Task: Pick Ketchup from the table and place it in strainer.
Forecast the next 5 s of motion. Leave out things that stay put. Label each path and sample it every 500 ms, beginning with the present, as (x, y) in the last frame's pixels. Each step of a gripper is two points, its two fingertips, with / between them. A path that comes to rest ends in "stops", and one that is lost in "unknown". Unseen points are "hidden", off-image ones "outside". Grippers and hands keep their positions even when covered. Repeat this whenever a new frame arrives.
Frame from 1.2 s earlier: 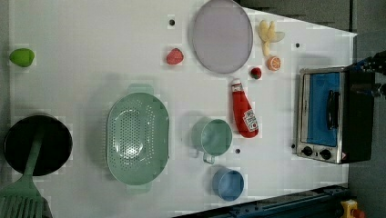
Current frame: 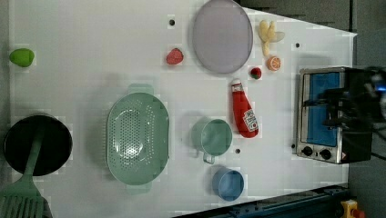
red ketchup bottle: (244, 111) (244, 111) (245, 111) (251, 108) (257, 105) (263, 103) (270, 107) (278, 111) (256, 113) (199, 122) (154, 134)
black robot gripper: (305, 104)/(323, 123) (271, 111)/(292, 117) (260, 113)/(279, 115) (256, 114)/(275, 116) (252, 116)/(271, 117) (249, 118)/(267, 119) (254, 124)/(274, 126) (259, 130)/(281, 133) (234, 134)/(257, 137) (177, 141)/(199, 144) (133, 150)/(154, 151)

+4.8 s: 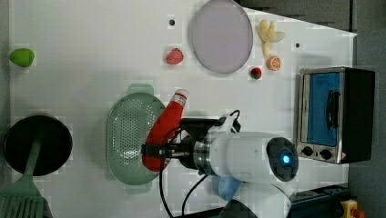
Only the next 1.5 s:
red ketchup bottle: (163, 133) (149, 135) (141, 137) (134, 139)
black robot gripper: (142, 149)/(163, 151) (145, 142)/(167, 146) (171, 126)/(197, 135) (196, 110)/(226, 125)

